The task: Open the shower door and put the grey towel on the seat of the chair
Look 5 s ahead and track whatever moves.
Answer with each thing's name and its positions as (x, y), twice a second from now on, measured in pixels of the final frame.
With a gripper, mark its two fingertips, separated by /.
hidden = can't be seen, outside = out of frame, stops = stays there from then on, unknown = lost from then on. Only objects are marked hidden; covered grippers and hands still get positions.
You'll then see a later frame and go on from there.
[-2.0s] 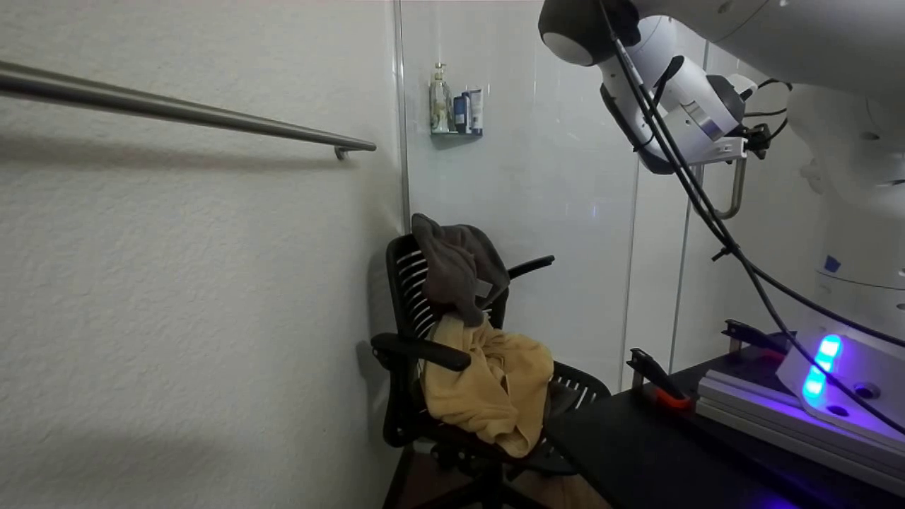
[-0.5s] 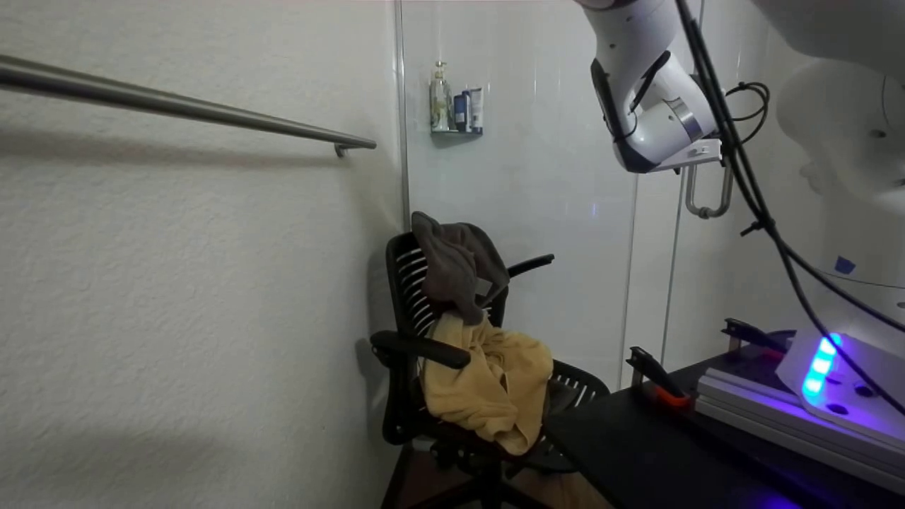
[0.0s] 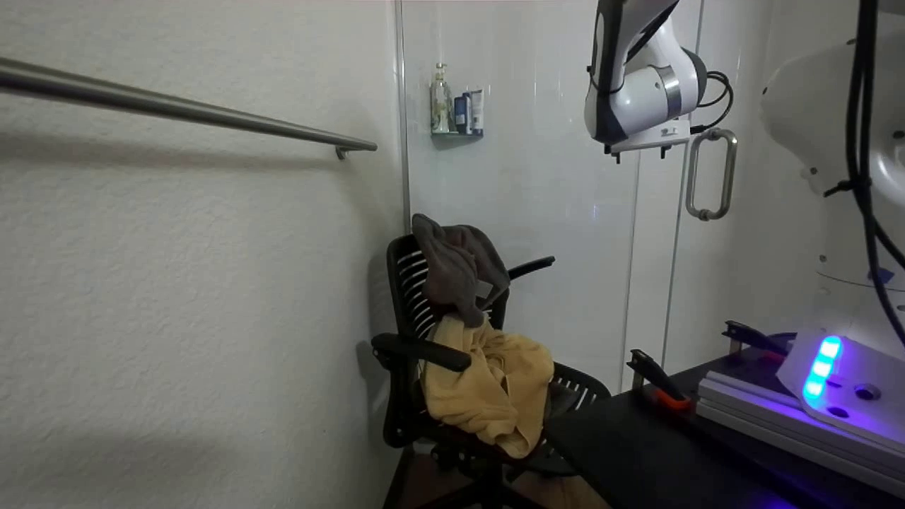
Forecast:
gripper: (659, 151)/(619, 157) (646, 145)/(607, 148) (586, 169)/(552, 169) (550, 175)/(520, 172) (541, 181)/(512, 179) (510, 187)/(485, 183) (512, 199)/(487, 195) (517, 217)/(491, 215) (513, 237)/(490, 237) (500, 253)/(479, 254) (498, 257)/(478, 259)

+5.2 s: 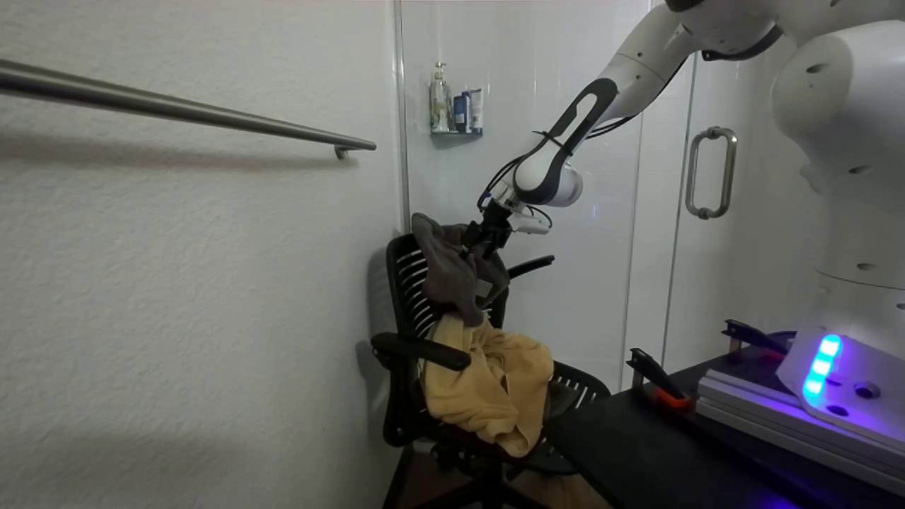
gripper: (484, 257)/(464, 258) (453, 264)/(434, 263) (449, 272)/(432, 273) (445, 269)/(436, 271) (442, 271)/(433, 273) (444, 265)/(424, 268) (445, 259)/(420, 262) (439, 259)/(412, 263) (450, 267)/(424, 277) (452, 271)/(436, 279) (450, 261)/(447, 262)

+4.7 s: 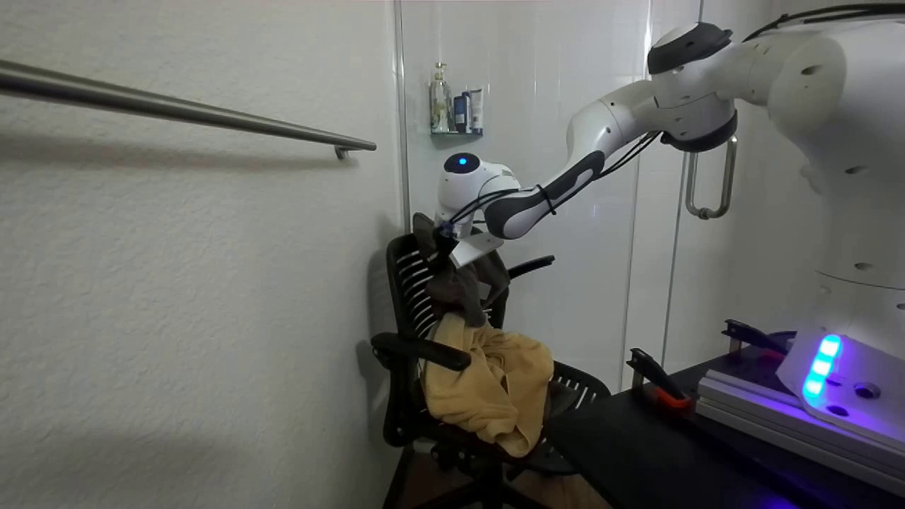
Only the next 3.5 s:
grey towel: (462, 269) (465, 266) (479, 231) (493, 199) (507, 189) (533, 265) (541, 316) (535, 330)
gripper: (450, 270)/(438, 277) (456, 249)/(453, 250) (482, 196)/(480, 196) (494, 141)/(492, 140) (507, 134)/(504, 133) (517, 161)/(514, 161) (529, 211)/(527, 211) (515, 224)/(513, 225)

